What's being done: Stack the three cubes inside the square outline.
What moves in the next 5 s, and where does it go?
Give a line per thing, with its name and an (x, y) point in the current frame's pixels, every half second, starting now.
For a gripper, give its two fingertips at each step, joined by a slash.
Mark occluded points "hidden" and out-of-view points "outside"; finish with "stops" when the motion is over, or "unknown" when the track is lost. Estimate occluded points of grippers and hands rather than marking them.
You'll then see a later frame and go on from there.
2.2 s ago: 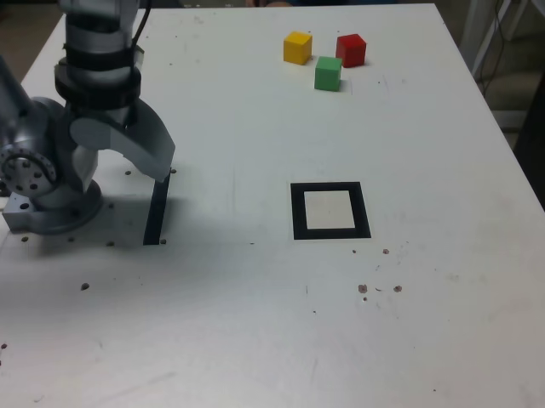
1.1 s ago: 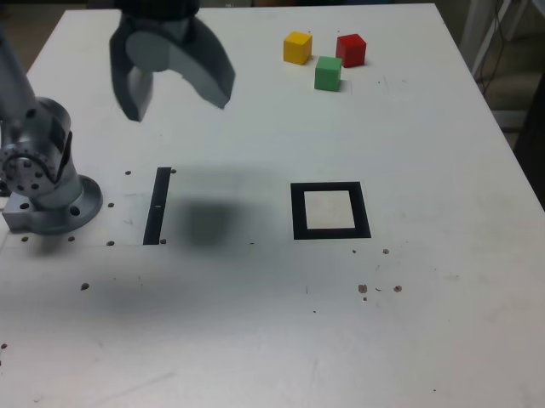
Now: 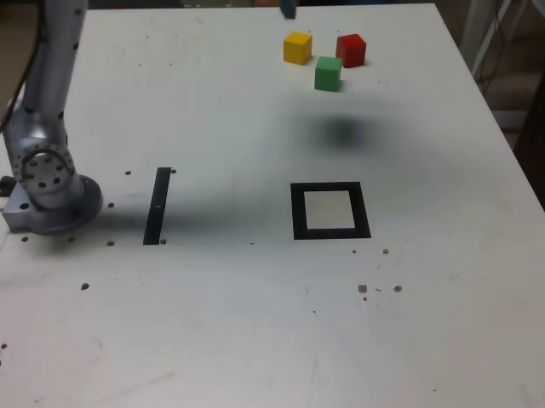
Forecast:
red cube: (351, 51) (351, 51) (351, 51) (351, 51) (351, 51) (351, 51) (347, 50) (343, 49) (344, 48) (347, 34) (349, 9)
gripper: (369, 9)/(301, 5) (373, 2)/(314, 3) (371, 29)/(317, 26) (373, 42)/(321, 38) (380, 52)/(330, 48) (377, 61)/(330, 56) (370, 65)/(333, 62) (361, 64)/(334, 62) (355, 62)/(336, 60) (368, 45)/(349, 43) (370, 24)/(349, 22)

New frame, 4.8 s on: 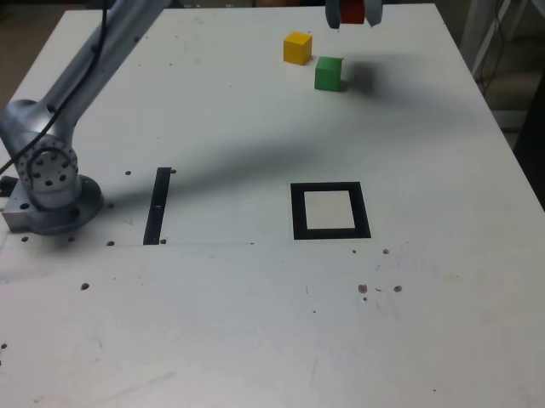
red cube: (352, 8) (344, 11) (311, 69) (279, 143) (317, 185) (327, 183) (329, 191) (328, 198) stops
gripper: (370, 22)/(350, 21) (364, 29)/(340, 26) (333, 91)/(305, 89) (297, 170)/(270, 164) (334, 212)/(306, 208) (344, 201)/(317, 199) (349, 214)/(319, 212) (379, 224)/(310, 218) (381, 200)/(304, 196) (364, 131)/(289, 129) (357, 44)/(287, 43)

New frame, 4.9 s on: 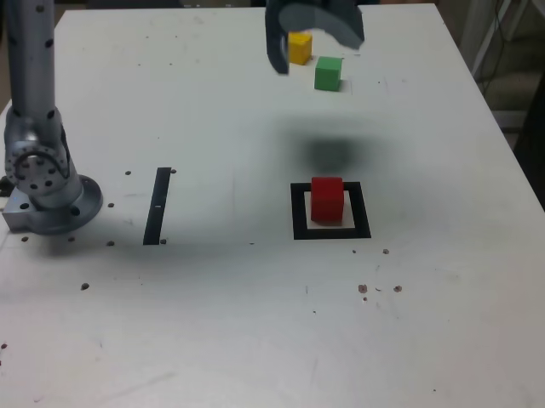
yellow cube: (298, 48) (298, 48) (298, 48) (298, 48) (298, 48) (295, 48) (292, 50) (291, 51) (294, 37) (296, 11) (290, 44)
gripper: (361, 60)/(290, 61) (347, 21)/(282, 15) (336, 11)/(276, 2) (320, 22)/(264, 11) (319, 47)/(268, 36) (318, 61)/(275, 50) (314, 61)/(282, 53) (304, 61)/(286, 57) (304, 61)/(288, 58) (311, 10)/(293, 8) (309, 49)/(288, 45)

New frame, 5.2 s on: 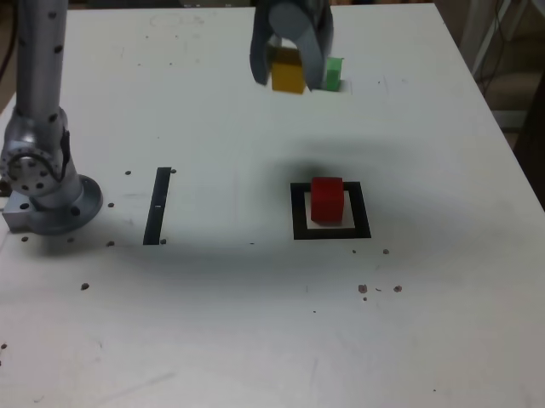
yellow cube: (288, 71) (302, 117) (321, 154) (328, 168) (330, 172) (331, 176) stops
gripper: (304, 87)/(282, 82) (311, 138)/(288, 131) (335, 173)/(312, 169) (340, 185)/(314, 180) (354, 189)/(316, 182) (372, 196)/(314, 185) (372, 198)/(298, 180) (374, 148)/(298, 132) (348, 60)/(282, 48) (346, 51)/(289, 35) (355, 82)/(303, 65)

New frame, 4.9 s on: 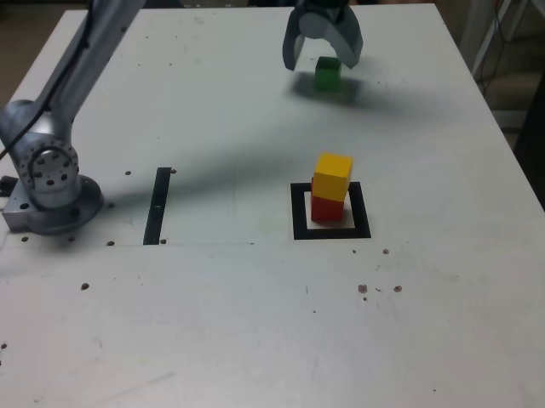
green cube: (328, 74) (328, 74) (326, 74) (328, 66) (334, 47) (336, 38) (317, 75) (312, 116) (323, 128) (326, 144) (332, 151)
gripper: (354, 80)/(301, 62) (348, 90)/(308, 76) (338, 87)/(315, 80) (328, 80)/(320, 78) (336, 62)/(329, 60) (340, 42)/(332, 41) (318, 90)/(308, 88) (312, 126)/(301, 124) (331, 147)/(317, 144) (344, 164)/(316, 157) (365, 169)/(319, 157)

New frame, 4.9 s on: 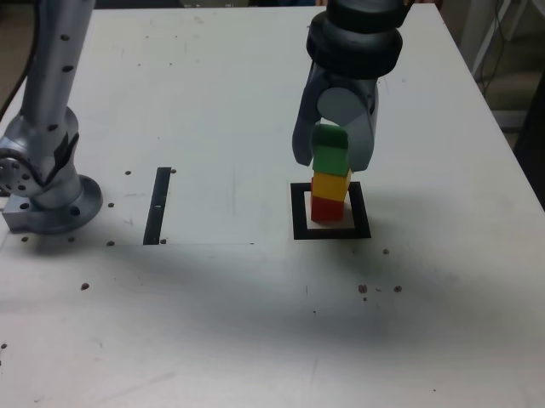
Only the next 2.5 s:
gripper: (357, 168)/(320, 159) (398, 173)/(318, 154) (383, 151)/(300, 132) (308, 110)/(222, 96) (235, 147)/(156, 135) (180, 173)/(105, 159)

